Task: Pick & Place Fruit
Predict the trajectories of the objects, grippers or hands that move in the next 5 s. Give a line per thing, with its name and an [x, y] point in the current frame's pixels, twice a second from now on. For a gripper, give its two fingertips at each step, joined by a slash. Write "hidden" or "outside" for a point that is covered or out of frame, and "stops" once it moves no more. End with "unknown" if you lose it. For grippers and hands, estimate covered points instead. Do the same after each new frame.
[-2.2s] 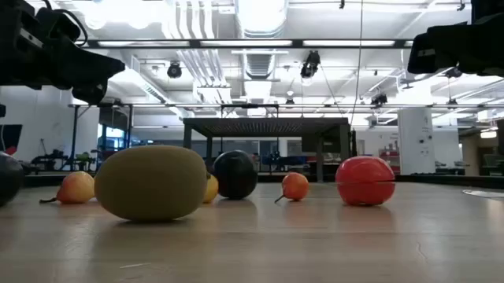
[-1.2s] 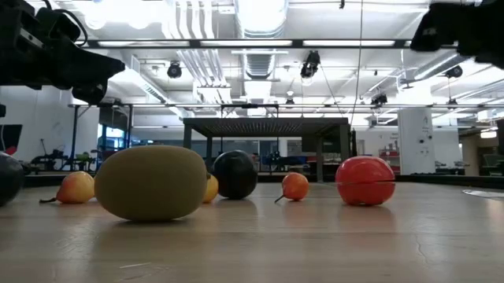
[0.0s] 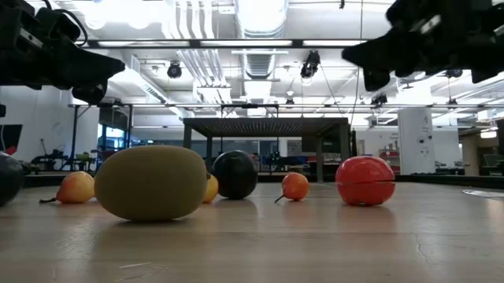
robot's left gripper: [125, 77]/[123, 75] [129, 79]/[127, 77] [131, 79]/[130, 78] [136, 76]/[134, 73] [139, 77]/[143, 72] [131, 107]/[137, 108] [142, 88]/[146, 90] [133, 109]/[137, 111] [127, 129]/[131, 132] [127, 146]/[130, 150] [130, 147]/[133, 151]
robot's right gripper: [339, 57]/[339, 57] [323, 64]/[319, 70] [313, 67]/[306, 77] [345, 72]/[342, 78] [341, 66]/[340, 70] [335, 94]/[335, 96] [336, 92]/[335, 95] [336, 94]/[335, 95] [336, 93]/[335, 95] [336, 93]/[335, 95] [343, 104]/[342, 107]

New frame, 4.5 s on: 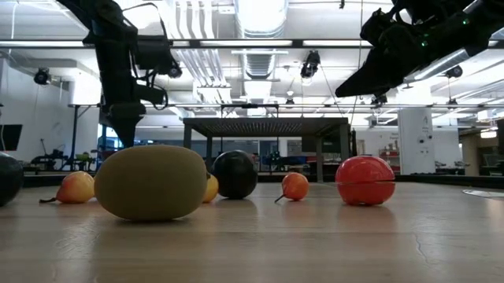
robot's left gripper: [127, 146]/[130, 150] [130, 147]/[133, 151] [127, 135]/[130, 139] [118, 132]/[121, 135] [136, 121]/[139, 122] [133, 133]/[139, 135] [130, 143]/[135, 145] [128, 149]/[133, 152] [125, 155]/[126, 157] stops
robot's right gripper: [336, 93]/[335, 95] [343, 104]/[342, 107] [334, 87]/[333, 92] [330, 80]/[329, 85] [328, 84]/[329, 88] [330, 88]/[330, 92] stops

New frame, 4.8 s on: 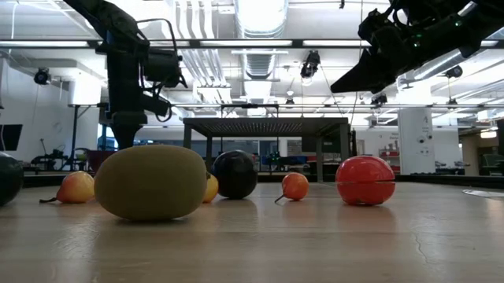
red colander: [118, 167] [125, 154] [132, 141] [139, 128] [167, 102] [192, 83] [208, 90] [221, 96] stops
robot's left gripper: [127, 156]/[127, 156] [127, 156]/[127, 156] [127, 154]/[127, 154] [148, 113]/[148, 113] [174, 68]/[174, 68] [198, 70]/[198, 70] [215, 75]/[215, 75] [220, 83]/[220, 83] [220, 82]/[220, 82] [219, 83]/[219, 83] [219, 88]/[219, 88]

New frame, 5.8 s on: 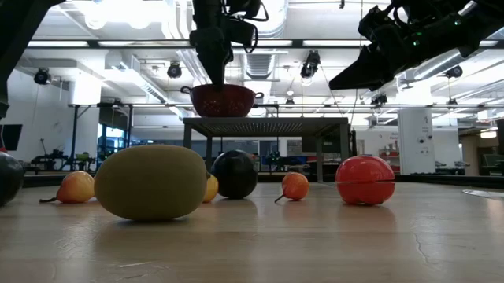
robot's left gripper: [219, 90]/[219, 90] [221, 88]/[221, 88] [222, 87]/[220, 87] [215, 65]/[215, 65] [198, 25]/[201, 21] outside outside outside [100, 36]/[92, 31] [68, 70]/[53, 65] [44, 111]/[28, 102]

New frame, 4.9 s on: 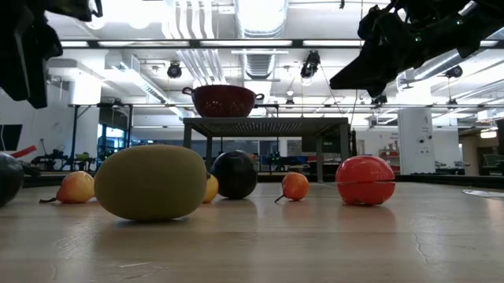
dark round fruit: [1, 179] [1, 179] [1, 179] [1, 179] [1, 179] [1, 179] [0, 178] [3, 171] [89, 108] [145, 76] [190, 54]
robot's left gripper: [43, 106]/[27, 99] outside outside outside outside outside outside outside [97, 122]/[93, 122] [162, 77]/[176, 77] [186, 57]/[205, 59]

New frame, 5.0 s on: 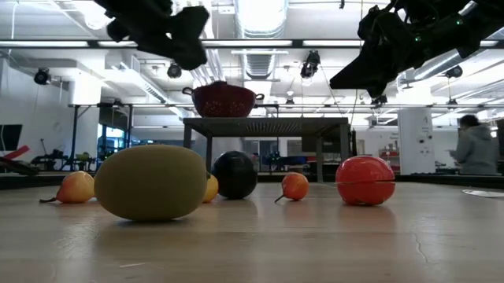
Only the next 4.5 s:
dark round fruit: [190, 54] [213, 48] [224, 44] [223, 52] [223, 67] [224, 81] [224, 83] [221, 92] [221, 100] [221, 101]
robot's left gripper: [186, 57]/[205, 59] [212, 56]/[230, 56] [224, 48]/[240, 44] [223, 61]/[237, 56] [219, 75]/[232, 68] [221, 87]/[235, 80] [223, 89]/[237, 83] [218, 93]/[232, 89] [217, 103]/[231, 100] [216, 103]/[230, 100]
robot's right gripper: [329, 83]/[329, 87] [330, 85]/[330, 89] [330, 84]/[330, 90] [348, 82]/[347, 86] [364, 78]/[364, 80] [370, 80]/[370, 80] [370, 82]/[369, 83] stops

